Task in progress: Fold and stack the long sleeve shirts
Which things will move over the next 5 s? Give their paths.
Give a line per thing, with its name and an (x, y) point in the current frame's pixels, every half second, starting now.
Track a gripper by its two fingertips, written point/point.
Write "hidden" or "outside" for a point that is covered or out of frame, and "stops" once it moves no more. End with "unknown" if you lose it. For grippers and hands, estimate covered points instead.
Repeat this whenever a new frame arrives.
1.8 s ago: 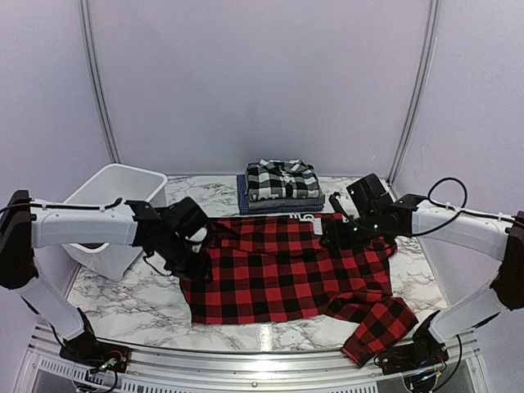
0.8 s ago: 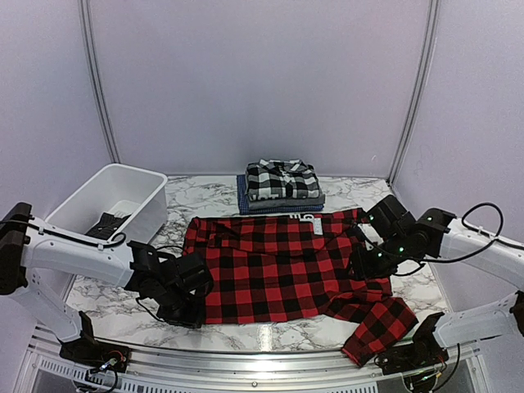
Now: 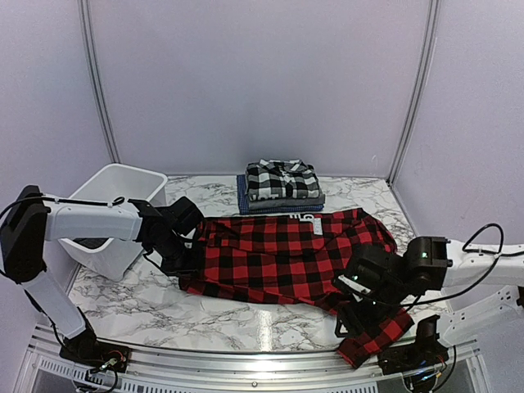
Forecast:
red and black plaid shirt: (300, 267) (299, 267) (298, 265) (295, 260) (293, 249) (292, 247) (291, 246) (289, 246) (285, 247) stops
robot's left gripper: (198, 276)/(198, 276) (198, 276)/(198, 276) (199, 277)/(199, 277) (197, 273)/(197, 273) (197, 248)/(197, 248) (194, 248)/(194, 248) (190, 247)/(196, 247) (177, 246)/(191, 244) (200, 232)/(213, 230) (229, 200)/(240, 212) (248, 204)/(252, 223)
robot's right gripper: (337, 334)/(356, 324) (335, 360)/(358, 347) (359, 330)/(359, 330) (362, 239)/(362, 239) (360, 144)/(360, 144) (354, 127)/(354, 127) (349, 133)/(349, 133) (316, 141)/(316, 141) (260, 203)/(261, 203) (258, 218)/(258, 217) (259, 225)/(260, 223)

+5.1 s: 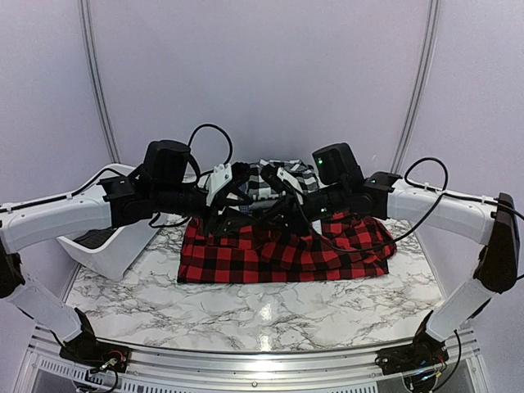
robot's left gripper: (252, 202)/(255, 221) (262, 213)/(263, 227) (266, 222)/(266, 222) (259, 206)/(259, 206) (269, 140)/(269, 140) (281, 143)/(281, 143) (277, 129)/(277, 129) (281, 134)/(281, 134) (271, 140)/(271, 140) (270, 130)/(270, 130) (271, 130)/(271, 130)
robot's right gripper: (259, 226)/(259, 224) (261, 229)/(261, 227) (263, 232)/(265, 224) (319, 198)/(341, 188) (331, 233)/(349, 232) (340, 241)/(345, 241) (324, 256)/(330, 257) (328, 236)/(332, 239) (334, 223)/(341, 228) (319, 241)/(328, 241) (328, 235)/(328, 235)

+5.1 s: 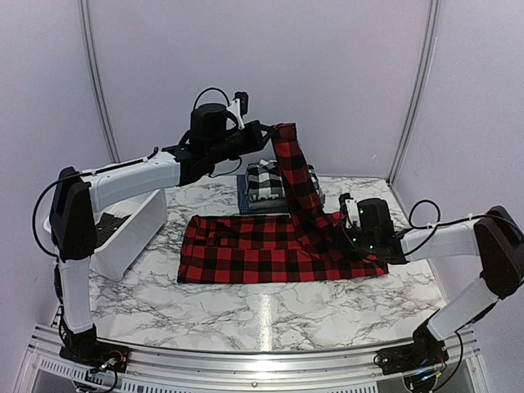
robot's left gripper: (271, 131)/(271, 131) (263, 156)/(263, 156) (251, 205)/(251, 205) (246, 213)/(246, 213) (236, 218)/(237, 218) (200, 227)/(212, 230) (250, 232)/(264, 236) (260, 256)/(274, 259) (212, 256)/(228, 258) (195, 251)/(210, 250) (202, 264)/(210, 262)
robot's right gripper: (329, 232)/(329, 232) (344, 215)/(344, 215) (344, 224)/(351, 223) (343, 222)/(353, 222) (338, 239)/(349, 240) (329, 249)/(339, 249) (318, 233)/(326, 233) (325, 248)/(328, 249) (329, 250)/(332, 251) (332, 250)/(335, 250) (334, 247)/(337, 247)

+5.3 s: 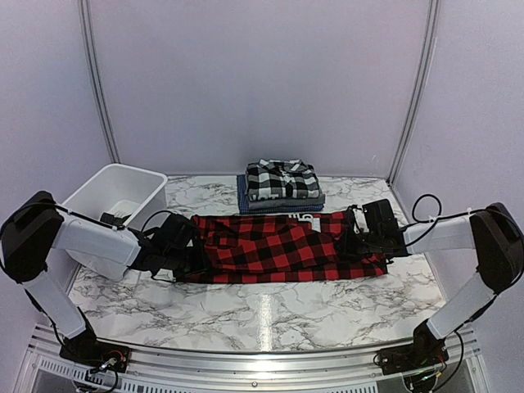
red and black plaid shirt: (283, 248) (283, 248) (283, 248) (283, 248) (285, 249) (291, 254) (290, 268) (289, 273) stops
robot's left gripper: (206, 265)/(211, 264) (218, 234)/(218, 234) (207, 259)/(210, 259) (197, 244)/(207, 243) (223, 249)/(225, 250) (238, 266)/(240, 267) (239, 281)/(247, 283) (208, 246)/(214, 247) (219, 254)/(223, 254) (207, 270)/(211, 270) (182, 256)/(191, 255)
robot's right gripper: (335, 245)/(338, 246) (337, 244)/(340, 244) (338, 244)/(341, 244) (313, 231)/(317, 232) (307, 241)/(311, 241) (326, 241)/(330, 242) (339, 235)/(345, 236) (310, 245)/(315, 245) (297, 253)/(304, 254) (244, 289)/(252, 288) (233, 309)/(248, 307)

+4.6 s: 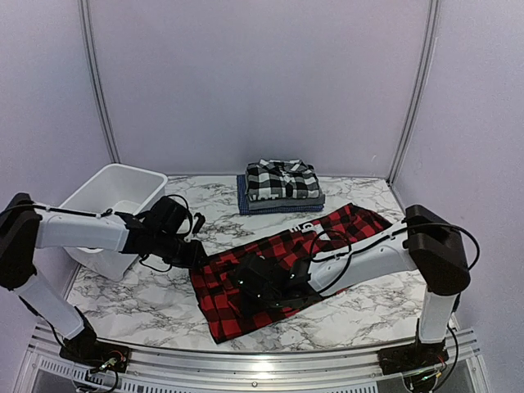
red and black plaid shirt: (289, 273) (287, 274) (287, 274) (287, 274) (288, 276) (289, 287) stops
robot's left gripper: (203, 261)/(208, 262) (181, 255)/(192, 255) (201, 250)/(213, 253) (210, 254)/(221, 259) (210, 258)/(214, 260) (210, 297)/(211, 297) (200, 278)/(213, 283) (209, 287)/(220, 294) (212, 290)/(223, 298) (219, 296)/(222, 298) (222, 300)/(222, 300)
robot's right gripper: (243, 298)/(251, 298) (224, 311)/(242, 309) (265, 320)/(286, 318) (273, 327)/(292, 328) (281, 321)/(298, 325) (301, 317)/(317, 321) (274, 342)/(292, 347) (266, 363)/(283, 372) (266, 351)/(277, 363) (269, 346)/(274, 353) (268, 347)/(271, 352)

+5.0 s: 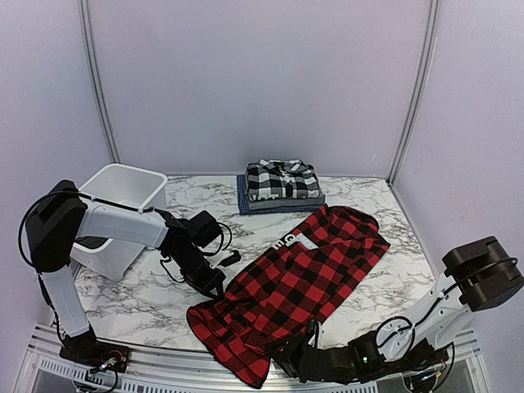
red and black plaid shirt: (289, 288) (292, 286) (302, 273) (324, 258) (325, 259) (325, 259) (324, 259) (314, 266) (292, 281) (282, 287) (282, 287)
robot's left gripper: (222, 300)/(222, 300) (224, 293)/(224, 293) (244, 256)/(244, 256) (281, 238)/(281, 238) (269, 229)/(283, 230) (246, 241)/(256, 242) (256, 256)/(265, 257) (255, 280)/(255, 280) (223, 327)/(223, 327) (213, 307)/(224, 305) (219, 322)/(230, 321)
robot's right gripper: (267, 346)/(271, 352) (270, 343)/(270, 343) (290, 319)/(290, 319) (339, 282)/(339, 282) (340, 277)/(350, 289) (359, 267)/(374, 279) (356, 263)/(371, 270) (347, 264)/(363, 268) (303, 286)/(321, 283) (316, 277)/(336, 275) (323, 334)/(342, 329)

